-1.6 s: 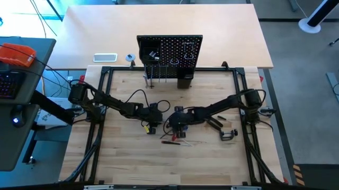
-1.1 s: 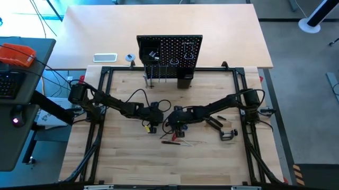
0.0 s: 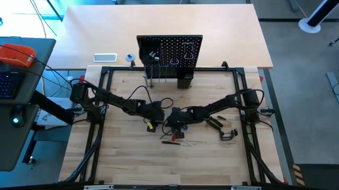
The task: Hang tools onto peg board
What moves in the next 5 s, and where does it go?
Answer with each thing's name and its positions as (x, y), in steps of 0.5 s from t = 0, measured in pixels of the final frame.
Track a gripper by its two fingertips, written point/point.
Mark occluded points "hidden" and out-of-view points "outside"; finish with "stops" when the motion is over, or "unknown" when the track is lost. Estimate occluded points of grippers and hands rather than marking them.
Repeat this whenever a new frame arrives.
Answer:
small metal wrench: hidden hidden hidden hidden hidden hidden (155, 100) (158, 102) (164, 105) (172, 110) (173, 111)
robot's left gripper: (164, 117)/(162, 123) (165, 119)/(164, 125) (165, 122)/(164, 123) (165, 122)/(164, 122) (169, 120)/(169, 120) (164, 102)/(164, 102) (153, 97)/(153, 97) (155, 97)/(155, 97) (167, 107)/(167, 107) (175, 112)/(175, 112) (175, 113)/(175, 113)
robot's right gripper: (170, 127)/(170, 127) (169, 127)/(169, 127) (168, 126)/(168, 126) (171, 123)/(171, 122) (180, 116)/(180, 110) (186, 112)/(188, 106) (187, 113)/(188, 107) (181, 119)/(182, 112) (172, 120)/(172, 114) (169, 120)/(170, 113) (169, 116)/(169, 114)

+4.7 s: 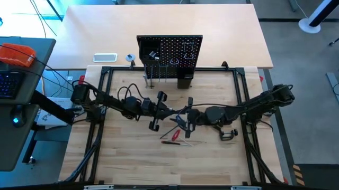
small metal wrench: (173, 110) (174, 112) (176, 113) (178, 97) (180, 81) (182, 67) (186, 60) (189, 56) stops
robot's left gripper: (175, 112)/(175, 112) (176, 113)/(176, 114) (178, 116)/(178, 117) (172, 106)/(171, 113) (170, 106)/(169, 114) (171, 117)/(169, 124) stops
robot's right gripper: (169, 118)/(170, 113) (168, 115)/(168, 113) (170, 115)/(170, 114) (179, 107)/(179, 107) (180, 93)/(180, 93) (185, 71)/(185, 71) (190, 63)/(190, 63) stops

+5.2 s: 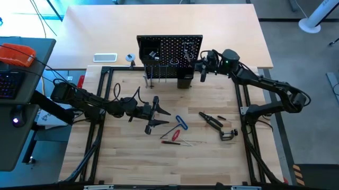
robot's left gripper: (171, 115)/(169, 122) (171, 115)/(169, 122) (171, 115)/(169, 122) (171, 114)/(170, 121) (167, 125)/(165, 131) (165, 136)/(163, 142) (162, 140)/(160, 146) (159, 144)/(157, 150) (157, 147)/(154, 153) (154, 151)/(152, 156) (152, 150)/(150, 156)
robot's right gripper: (189, 63)/(189, 63) (188, 63)/(188, 63) (188, 66)/(188, 65) (193, 71)/(193, 69) (202, 95)/(202, 92) (207, 118)/(207, 114) (210, 123)/(210, 119) (212, 126)/(212, 122) (212, 127)/(212, 123) (212, 127)/(212, 123) (211, 130)/(211, 126)

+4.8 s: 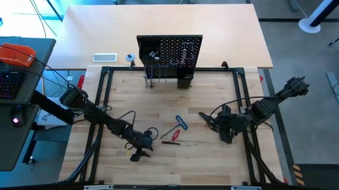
robot's left gripper: (153, 151)/(150, 157) (152, 150)/(150, 155) (158, 147)/(156, 153) (164, 145)/(162, 151) (166, 140)/(165, 145) (166, 144)/(165, 145) (166, 140)/(165, 142) (168, 140)/(168, 141) (170, 139)/(169, 141) stops
robot's right gripper: (211, 129)/(211, 125) (210, 131)/(210, 127) (202, 138)/(202, 134) (195, 144)/(195, 140) (193, 145)/(193, 141) (192, 145)/(192, 140) (186, 145)/(186, 141) (177, 146)/(177, 142) (173, 143)/(173, 138) (172, 144)/(172, 140) (172, 141)/(172, 140)

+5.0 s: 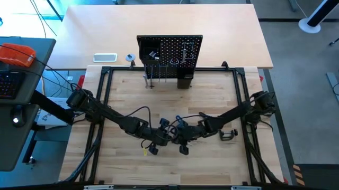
black screwdriver with red cap: (177, 141) (177, 139) (180, 133) (182, 131) (182, 130) (180, 128) (179, 127) (179, 126) (178, 121) (176, 113) (173, 103)
robot's left gripper: (171, 137)/(170, 139) (173, 133)/(171, 140) (170, 125)/(169, 133) (176, 121)/(175, 129) (178, 120)/(177, 128) (179, 121)/(179, 130) (183, 124)/(182, 131) (185, 126)/(184, 130) (184, 121)/(184, 123) (178, 107)/(178, 109) (174, 97)/(174, 99)
robot's right gripper: (172, 141)/(172, 140) (173, 143)/(173, 142) (178, 134)/(178, 133) (182, 129)/(182, 128) (180, 128)/(180, 127) (177, 125)/(177, 124) (176, 124)/(176, 123) (176, 123)/(176, 122) (178, 118)/(179, 116) (187, 112)/(191, 108) (196, 113)/(199, 108)

